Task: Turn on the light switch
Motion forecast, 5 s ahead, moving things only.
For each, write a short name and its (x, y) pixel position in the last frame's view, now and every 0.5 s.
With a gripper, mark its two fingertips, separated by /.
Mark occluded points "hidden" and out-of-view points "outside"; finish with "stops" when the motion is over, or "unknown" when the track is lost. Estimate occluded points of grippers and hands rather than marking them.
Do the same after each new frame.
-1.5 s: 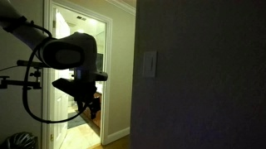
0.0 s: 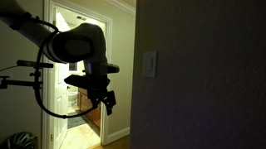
black robot gripper: (109, 115)/(96, 108) (123, 101)/(113, 98) (132, 88)/(127, 87) (138, 76)/(137, 75) (142, 68)/(141, 67) (146, 63)/(145, 62) (149, 63)/(148, 62) (141, 72)/(139, 71) (125, 87)/(123, 86) (116, 104)/(107, 101) (110, 113)/(97, 106)

